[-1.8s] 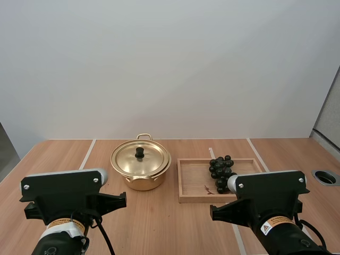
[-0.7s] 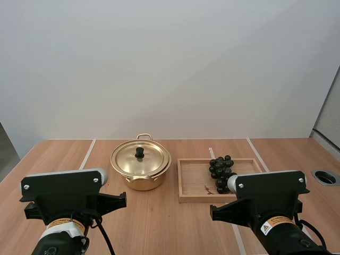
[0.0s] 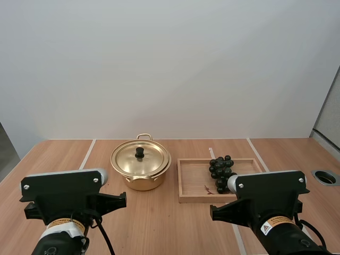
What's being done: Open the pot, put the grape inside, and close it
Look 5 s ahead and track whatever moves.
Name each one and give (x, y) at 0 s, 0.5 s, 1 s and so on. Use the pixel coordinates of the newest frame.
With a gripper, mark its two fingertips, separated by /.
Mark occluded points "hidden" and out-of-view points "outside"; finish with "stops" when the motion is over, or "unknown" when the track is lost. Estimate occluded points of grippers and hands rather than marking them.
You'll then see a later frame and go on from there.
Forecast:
robot's left gripper: (90, 181)/(90, 181) (90, 181)/(90, 181) (83, 143)/(83, 143) (62, 82)/(62, 82) (80, 64)/(80, 64) (120, 101)/(120, 101) (121, 111)/(121, 111) (101, 98)/(119, 107) (106, 102)/(127, 117) (134, 118)/(152, 130) (135, 131)/(151, 144)
robot's right gripper: (239, 188)/(239, 188) (239, 188)/(239, 188) (248, 148)/(248, 148) (258, 107)/(258, 107) (250, 58)/(250, 58) (237, 88)/(237, 88) (242, 100)/(242, 100) (236, 95)/(246, 93) (228, 100)/(255, 91) (224, 101)/(251, 92) (224, 101)/(251, 93)

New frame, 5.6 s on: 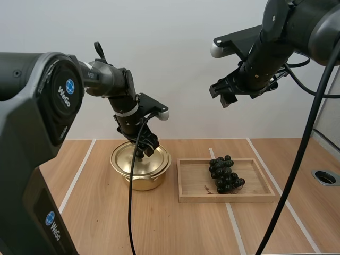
gold pot lid with black knob: (140, 158) (140, 158) (140, 158) (138, 137) (134, 73) (140, 60) (143, 51) (142, 49) (142, 49) (142, 47) (142, 44)
bunch of dark grapes: (225, 175) (225, 175) (225, 175) (225, 175) (225, 175) (225, 175) (225, 175) (226, 175) (227, 175) (229, 169) (225, 147)
robot's left gripper: (135, 140)/(151, 152) (134, 145)/(150, 156) (139, 148)/(145, 152) (137, 125)/(144, 129) (132, 60)/(140, 66) (136, 44)/(146, 50) (136, 35)/(147, 41) (136, 35)/(146, 41) (136, 35)/(147, 41) (136, 35)/(146, 41) (133, 10)/(145, 16)
robot's right gripper: (224, 101)/(251, 93) (224, 101)/(251, 93) (224, 101)/(251, 93) (224, 107)/(251, 99) (222, 132)/(247, 125) (221, 174)/(246, 167) (216, 179)/(238, 173) (215, 180)/(236, 173) (216, 182)/(234, 176) (219, 181)/(232, 177) (222, 146)/(235, 142)

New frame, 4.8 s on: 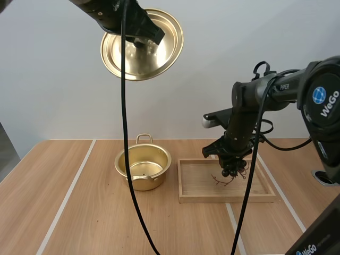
bunch of dark grapes: (230, 158) (217, 131) (188, 123) (155, 130) (147, 143) (148, 150) (149, 157) (149, 161) (148, 162) (144, 165) (142, 166)
robot's left gripper: (136, 29)/(146, 35) outside outside outside outside outside stops
robot's right gripper: (221, 162)/(234, 159) (210, 130)/(222, 127) (172, 132)/(183, 128) (145, 136)/(154, 131) (137, 148)/(147, 143) (139, 158)/(148, 154) (141, 166)/(150, 162) (141, 168)/(150, 163) (141, 166)/(149, 162) (139, 173)/(147, 168) (139, 176)/(147, 172)

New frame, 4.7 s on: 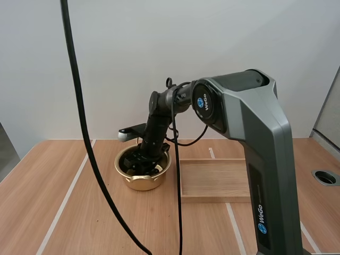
gold pot lid with black knob: hidden hidden hidden hidden hidden hidden (105, 0) (121, 35) (135, 85) (140, 131) (141, 141)
robot's left gripper: outside outside outside outside outside outside outside (115, 5)/(128, 11) (131, 88)/(141, 91) (136, 120)/(145, 123) (138, 132)/(146, 135)
robot's right gripper: (139, 176)/(147, 172) (138, 176)/(146, 172) (133, 177)/(150, 169) (132, 174)/(149, 165) (129, 156)/(147, 147) (144, 122)/(162, 110) (193, 81)/(193, 81) (240, 69)/(240, 69) (240, 81)/(240, 81) stops

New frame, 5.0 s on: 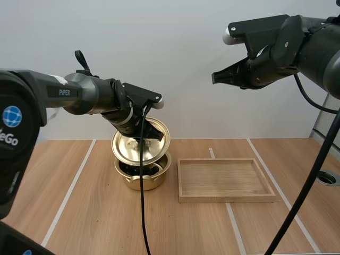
gold pot lid with black knob: (141, 141) (141, 149) (141, 155) (142, 158) stops
robot's left gripper: (138, 132)/(146, 135) (139, 139)/(146, 142) (139, 144)/(147, 147) (140, 150)/(147, 152) (140, 149)/(148, 152) (133, 146)/(152, 155) (134, 111)/(154, 119) (130, 59)/(140, 64) (131, 55)/(131, 55) (97, 70)/(98, 70) (77, 112)/(77, 112)
robot's right gripper: (240, 79)/(240, 79) (240, 79)/(240, 79) (239, 78)/(239, 78) (238, 79)/(239, 79) (238, 79)/(239, 79) (238, 79)/(239, 79) (238, 81)/(238, 81) (238, 83)/(238, 83) (230, 86)/(230, 86) (237, 98)/(237, 98) (245, 119)/(245, 119)

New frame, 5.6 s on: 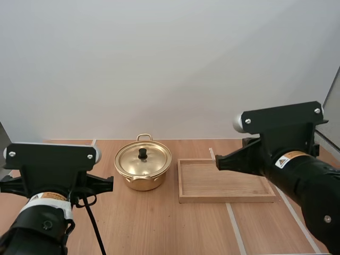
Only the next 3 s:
robot's left gripper: (73, 161)/(73, 161) (92, 173)/(92, 173) (92, 174)/(92, 174) (97, 170)/(98, 170) (109, 159)/(109, 159) (110, 177)/(110, 177) (101, 181)/(101, 181)
robot's right gripper: (246, 142)/(246, 142) (244, 160)/(244, 160) (245, 152)/(246, 152) (244, 169)/(244, 169) (241, 176)/(241, 176) (245, 183)/(246, 183) (245, 187)/(245, 187)

